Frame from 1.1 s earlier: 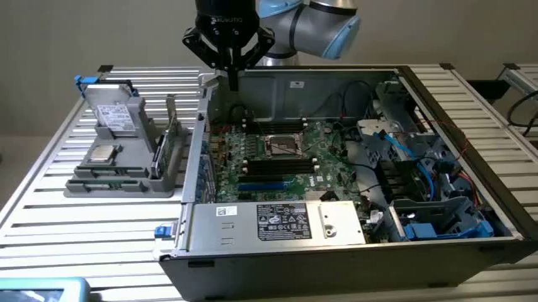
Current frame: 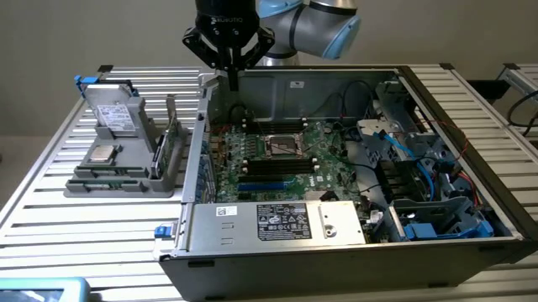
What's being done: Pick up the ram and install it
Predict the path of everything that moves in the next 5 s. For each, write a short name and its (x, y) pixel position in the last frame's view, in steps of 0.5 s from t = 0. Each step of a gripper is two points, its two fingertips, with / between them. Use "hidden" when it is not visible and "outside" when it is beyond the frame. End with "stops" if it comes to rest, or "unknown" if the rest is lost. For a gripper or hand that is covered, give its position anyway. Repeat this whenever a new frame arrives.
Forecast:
gripper: (235, 88)/(234, 88) (234, 89)/(234, 89) (226, 90)/(225, 90) (212, 90)/(212, 90) (200, 91)/(200, 91) (191, 92)/(190, 92) (176, 93)/(176, 93) (165, 95)/(165, 95) (152, 97)/(152, 97) (140, 102)/(140, 102) (134, 107)/(134, 107)

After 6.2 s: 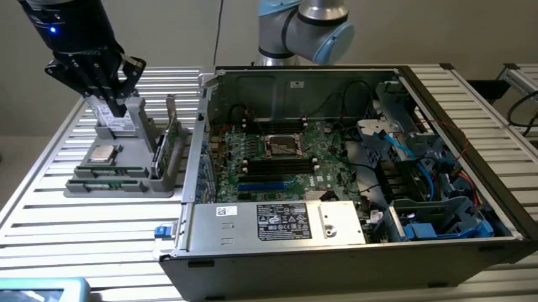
gripper: (121, 114)/(120, 114) (108, 118)/(108, 118) (96, 122)/(95, 122) (91, 126)/(90, 126) (90, 128)/(90, 128) (93, 127)/(92, 127) (95, 128)/(94, 128) (97, 130)/(97, 130) stops

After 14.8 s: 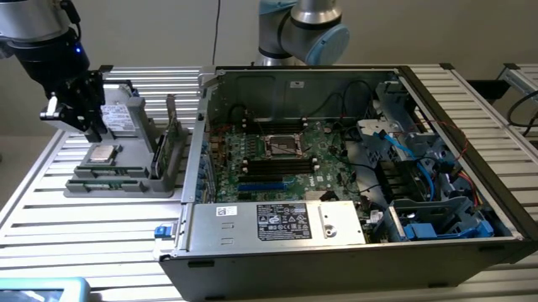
gripper: (100, 135)/(97, 139) (98, 136)/(93, 144) (98, 140)/(93, 148) (100, 144)/(95, 153) (100, 152)/(95, 161) (101, 157)/(96, 166) (103, 160)/(96, 172) (105, 163)/(99, 175) (107, 166)/(101, 178) (109, 169)/(103, 181) (111, 171)/(105, 183)

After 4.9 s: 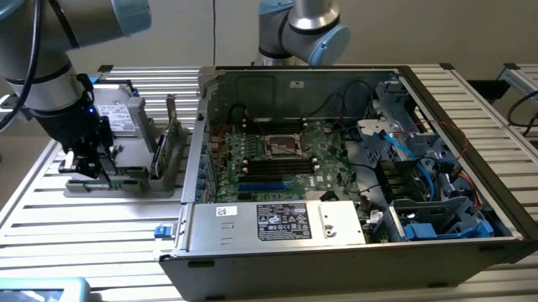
green RAM stick: (103, 184) (103, 184) (103, 184) (103, 184) (103, 184) (103, 184) (103, 184) (103, 184) (103, 184) (100, 178) (97, 173)
gripper: (110, 171)/(105, 183) (112, 172)/(107, 184) (113, 173)/(107, 185) (113, 175)/(107, 187) (113, 175)/(108, 187) (114, 176)/(109, 188) (115, 177)/(110, 188) (116, 178)/(110, 189) (115, 180)/(112, 188) (110, 178)/(110, 179) (105, 171)/(105, 172)

